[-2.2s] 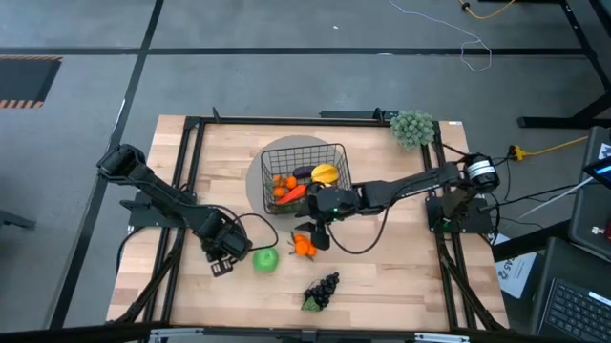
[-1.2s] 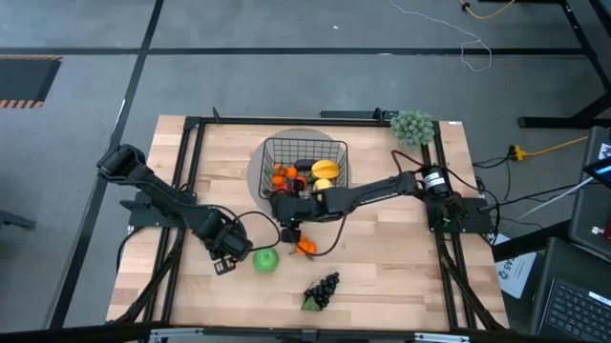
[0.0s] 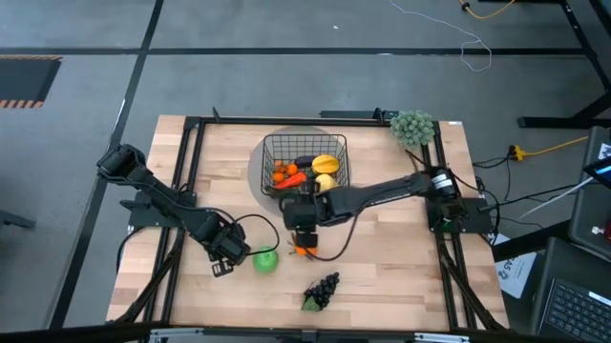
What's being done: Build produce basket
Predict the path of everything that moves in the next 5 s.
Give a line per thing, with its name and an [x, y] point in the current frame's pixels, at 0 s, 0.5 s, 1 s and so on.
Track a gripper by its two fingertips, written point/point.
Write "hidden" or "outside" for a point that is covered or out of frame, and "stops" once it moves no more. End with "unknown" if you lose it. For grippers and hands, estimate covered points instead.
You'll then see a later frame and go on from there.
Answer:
robot's left gripper: [220, 250]/[221, 255] [223, 247]/[224, 251] [232, 241]/[232, 245] [230, 229]/[231, 233] [231, 227]/[232, 231] [227, 226]/[228, 230] [223, 234]/[224, 238] [221, 238]/[222, 242] [219, 238]/[219, 242] [218, 241]/[218, 241] [229, 239]/[229, 239]
robot's right gripper: [297, 219]/[298, 207] [332, 247]/[331, 235] [351, 258]/[351, 245] [354, 263]/[354, 250] stops

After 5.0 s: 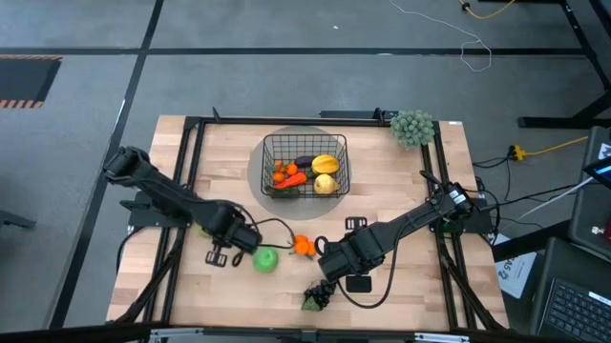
green pear: [209, 227] [246, 197] [284, 167] [302, 149] [308, 138] [308, 143] [309, 147] [310, 145] [308, 153] [297, 170] [284, 176]
robot's left gripper: [229, 239]/[229, 239] [275, 201]/[275, 201] [287, 163]/[287, 163] [298, 152]/[298, 152] [303, 137]/[303, 137] [307, 138]/[307, 138] [310, 141]/[310, 141] [311, 141]/[311, 141] [313, 139]/[313, 139] [311, 133]/[313, 140] [312, 176]/[314, 183]
robot's right gripper: [354, 262]/[354, 249] [338, 231]/[339, 219] [339, 189]/[344, 178] [395, 168]/[404, 159] [401, 160]/[411, 152] stops

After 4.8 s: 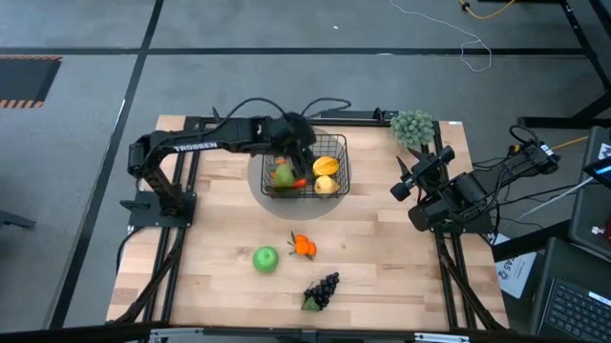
tangerine cluster with leaves: [303, 246] [303, 246] [303, 246] [303, 246] [303, 246] [303, 246] [303, 247] [304, 247] [306, 248] [323, 237] hidden
robot's left gripper: [311, 146]/[313, 153] [281, 226]/[281, 234] [280, 245]/[279, 253] [288, 234]/[288, 242] [293, 238]/[293, 246] [292, 244]/[291, 251] [297, 243]/[297, 251] [296, 243]/[295, 250] [295, 250]/[295, 251] [319, 239]/[319, 239] [338, 189]/[338, 189]

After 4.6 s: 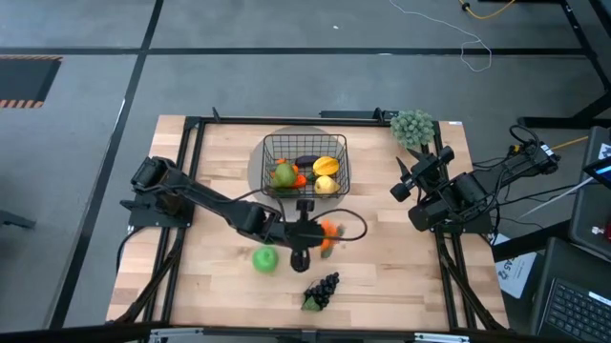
tangerine cluster with leaves: [327, 234] hidden hidden hidden [305, 164] stops
robot's left gripper: [326, 233]/[326, 233] [333, 167]/[333, 167] [314, 136]/[314, 136] [312, 137]/[312, 137] [310, 139]/[311, 141] [309, 141]/[312, 146] [294, 207]/[296, 213] [271, 241]/[274, 247] [272, 248]/[274, 253] [277, 245]/[278, 249] [263, 244]/[263, 244]

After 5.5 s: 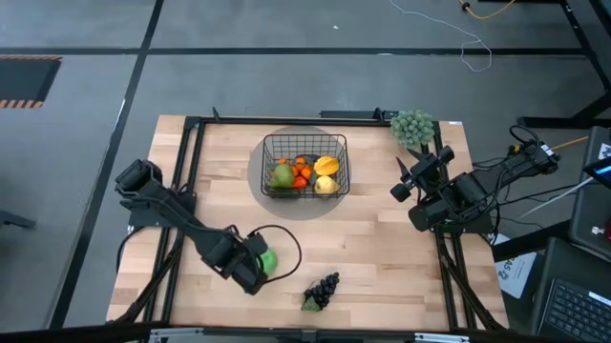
green apple: [264, 261] [265, 260] hidden hidden hidden hidden hidden hidden [246, 234] [252, 240] hidden
robot's left gripper: [251, 259]/[251, 259] [255, 267]/[255, 267] [271, 253]/[271, 253] [289, 240]/[289, 240] [287, 241]/[287, 241] [267, 238]/[267, 238] [264, 253]/[264, 253] [258, 265]/[258, 265] [247, 235]/[247, 235] [250, 227]/[250, 227] [255, 231]/[255, 231]

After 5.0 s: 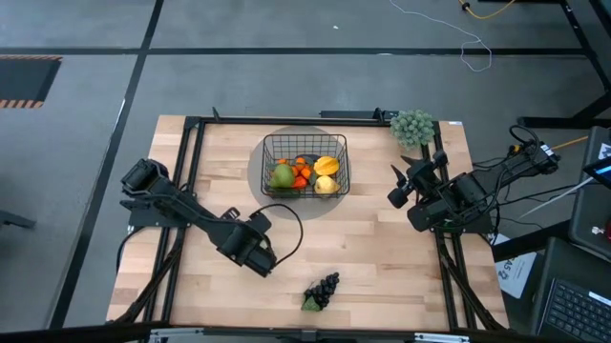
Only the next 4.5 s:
robot's left gripper: [255, 231]/[255, 231] [263, 236]/[263, 236] [263, 238]/[263, 238] [261, 245]/[261, 245] [267, 247]/[267, 247] [249, 248]/[249, 249] [246, 242]/[249, 248] [245, 240]/[248, 246] [247, 235]/[250, 241] [251, 235]/[253, 241]

